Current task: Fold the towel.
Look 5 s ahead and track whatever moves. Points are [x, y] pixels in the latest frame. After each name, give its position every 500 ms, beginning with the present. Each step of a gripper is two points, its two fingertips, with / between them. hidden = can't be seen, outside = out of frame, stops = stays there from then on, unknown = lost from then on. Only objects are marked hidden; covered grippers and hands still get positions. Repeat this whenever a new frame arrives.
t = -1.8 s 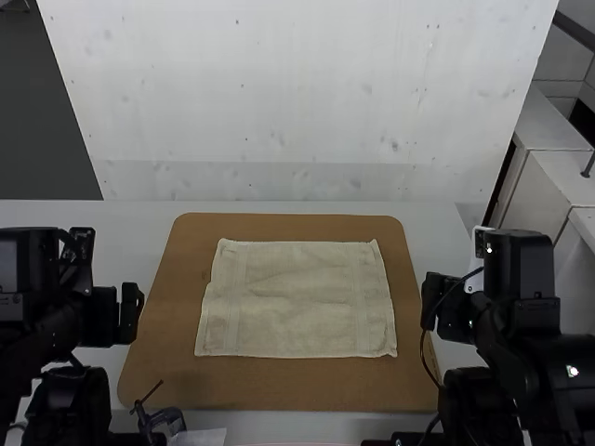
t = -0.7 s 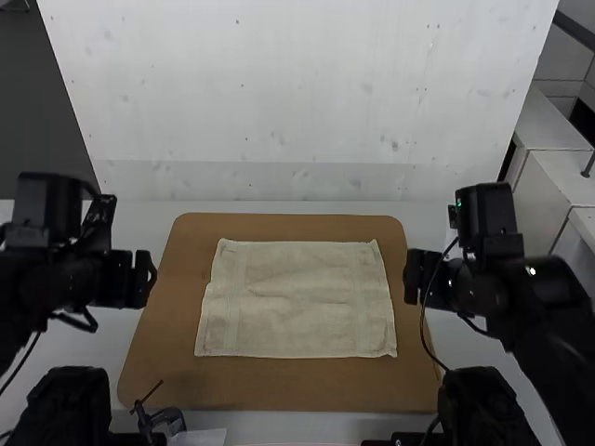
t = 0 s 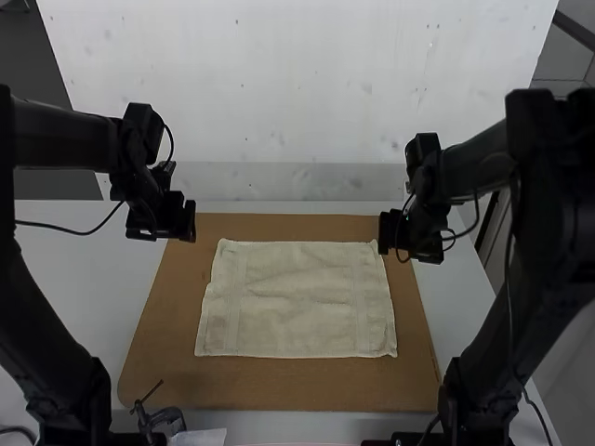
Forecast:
beige towel: [297, 299] [297, 299] [297, 299] [297, 299] [297, 299] [296, 293] [295, 285] [294, 267] [293, 266] [293, 280] [294, 290]
left gripper: [152, 235]/[192, 241] [157, 235]/[197, 240] [161, 238]/[200, 243] [180, 245]/[217, 250] [192, 246]/[227, 250] [201, 237]/[225, 240] [210, 226]/[220, 227] [210, 216]/[215, 216] [205, 234]/[209, 235] [201, 263]/[206, 264] [201, 283]/[205, 284]
right gripper: [381, 253]/[422, 259] [373, 249]/[406, 254] [368, 246]/[384, 247] [369, 245]/[374, 245] [369, 245]/[374, 245] [368, 238]/[373, 238] [368, 228]/[372, 228] [367, 206]/[372, 206] [372, 217]/[377, 217] [380, 246]/[385, 246] [385, 265]/[390, 265]

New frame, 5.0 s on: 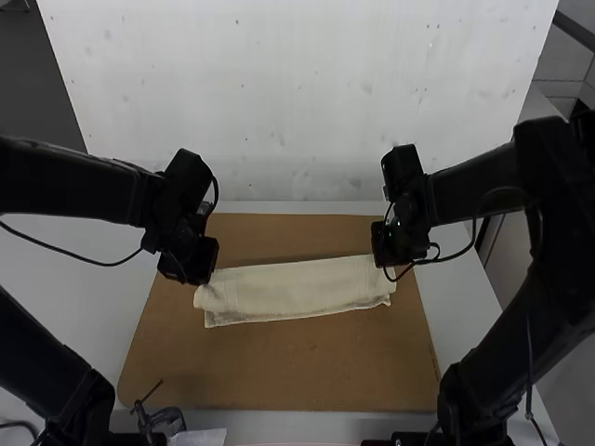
beige towel: [294, 290] [294, 291] [294, 293] [294, 294] [296, 294] [321, 291] [352, 288] [350, 285] [332, 284] [325, 283] [322, 283]
left gripper: [201, 283]/[205, 284] [205, 277]/[210, 278] [195, 278]/[218, 282] [172, 251]/[213, 252] [164, 254]/[209, 255] [161, 255]/[207, 256] [160, 253]/[206, 254] [148, 255]/[196, 256] [136, 258]/[185, 259] [132, 260]/[182, 261] [133, 262]/[182, 263]
right gripper: [385, 265]/[390, 265] [377, 264]/[382, 264] [367, 265]/[397, 265] [372, 279]/[410, 287] [377, 288]/[390, 291] [402, 284]/[408, 285] [432, 277]/[437, 279] [384, 267]/[389, 268] [322, 263]/[327, 262] [298, 253]/[314, 253] [284, 237]/[317, 237]

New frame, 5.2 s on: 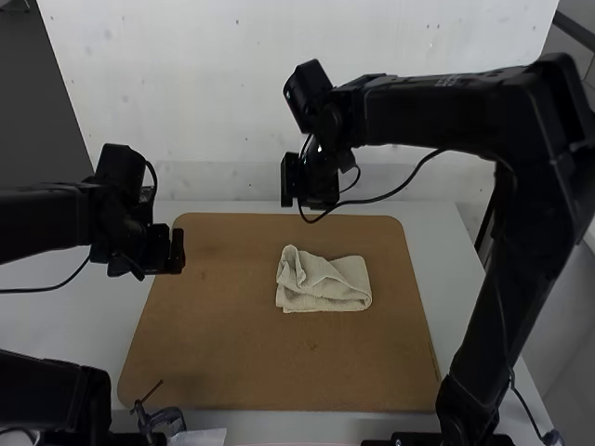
left gripper: [133, 263]/[182, 264] [137, 265]/[186, 266] [137, 265]/[186, 266] [137, 266]/[186, 267] [137, 268]/[186, 269] [133, 266]/[183, 266] [112, 254]/[167, 255] [92, 239]/[151, 238] [79, 245]/[140, 243] [76, 282]/[138, 281] [74, 283]/[135, 281]
right gripper: [285, 205]/[323, 207] [301, 255]/[325, 255] [300, 287]/[306, 286] [284, 278]/[290, 277] [277, 263]/[296, 262] [301, 198]/[350, 203] [398, 227]/[450, 233] [415, 231]/[470, 239] [424, 240]/[482, 249] [423, 257]/[482, 265] [423, 266]/[482, 272]

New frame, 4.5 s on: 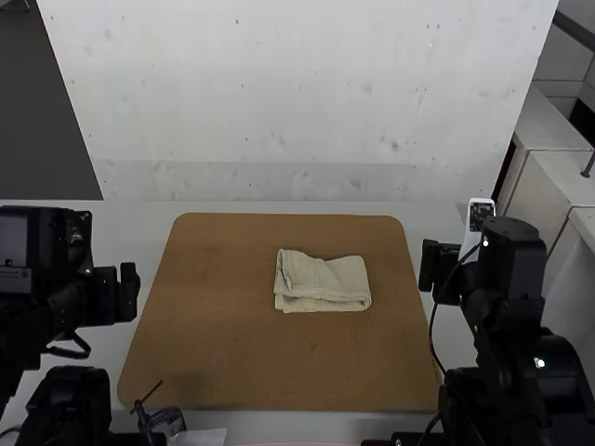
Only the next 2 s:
right gripper: [423, 257]/[482, 265] [423, 266]/[482, 272] [424, 274]/[482, 279] [423, 288]/[482, 292] [421, 294]/[480, 298]

